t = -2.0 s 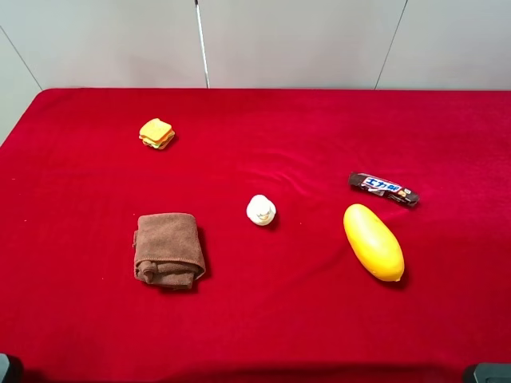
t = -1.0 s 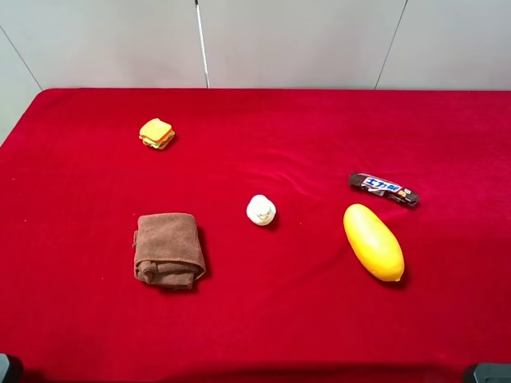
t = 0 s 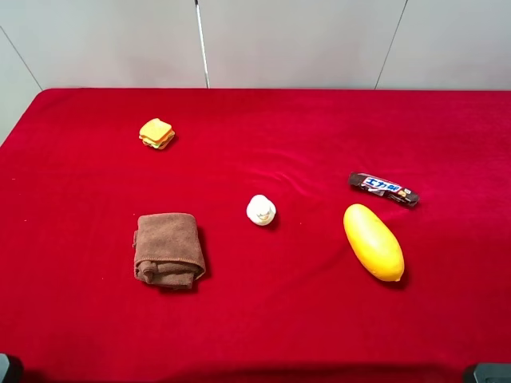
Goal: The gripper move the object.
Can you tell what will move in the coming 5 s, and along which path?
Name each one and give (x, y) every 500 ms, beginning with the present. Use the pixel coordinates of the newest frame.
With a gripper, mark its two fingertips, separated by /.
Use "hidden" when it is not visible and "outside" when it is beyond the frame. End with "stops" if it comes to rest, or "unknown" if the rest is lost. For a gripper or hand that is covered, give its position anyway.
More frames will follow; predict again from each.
black robot gripper: outside outside outside outside (33, 214)/(34, 208) (38, 217)/(39, 211) (56, 224)/(58, 218) (86, 230)/(87, 224) (158, 226)/(150, 214) (205, 244)/(178, 218) (191, 252)/(164, 224)

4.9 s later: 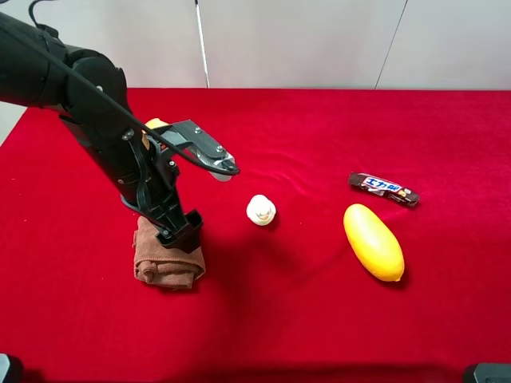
folded brown towel: (168, 251) (169, 251) (170, 253) (168, 251) (166, 251) (163, 251) (164, 231) (167, 206) (198, 161) (243, 125) (290, 116)
black robot gripper: (192, 251)/(164, 223) (191, 258)/(163, 230) (190, 263)/(163, 235) (181, 256)/(168, 241) (175, 250)/(168, 243) (172, 247)/(164, 241) (175, 225)/(166, 218) (179, 197)/(170, 190) (209, 154)/(201, 147) (254, 119)/(246, 113) (300, 112)/(292, 106)

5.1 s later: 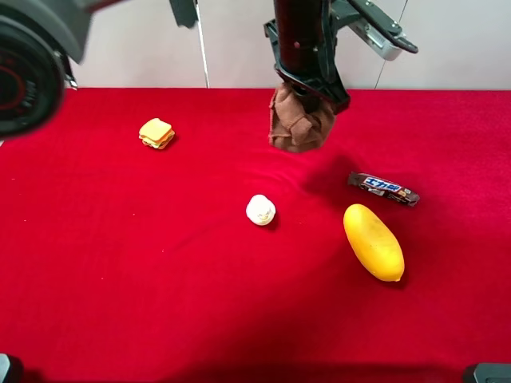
folded brown towel: (302, 116) (321, 105) (329, 110) (338, 115) (338, 121) (335, 126) (335, 126) (334, 128) (333, 130) stops
black robot gripper: (311, 112)/(303, 106) (328, 106)/(322, 100) (335, 113)/(328, 107) (342, 120)/(335, 114) (342, 126)/(335, 120) (340, 132)/(333, 125) (342, 134)/(331, 124) (342, 138)/(328, 122) (342, 141)/(324, 120) (341, 145)/(320, 118) (323, 133)/(301, 103)

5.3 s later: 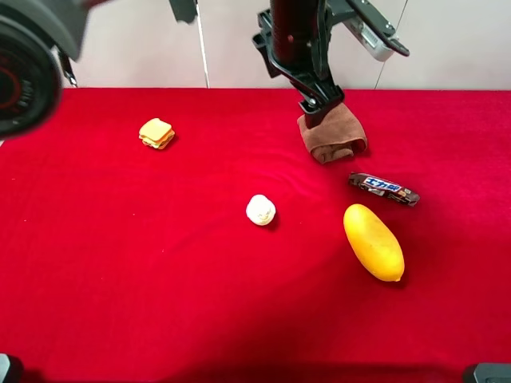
black robot gripper: (312, 127)/(291, 94) (322, 101)/(297, 66) (263, 137)/(236, 99) (178, 195)/(152, 150) (90, 259)/(66, 214) (35, 306)/(20, 275) (10, 328)/(0, 307) outside outside outside outside

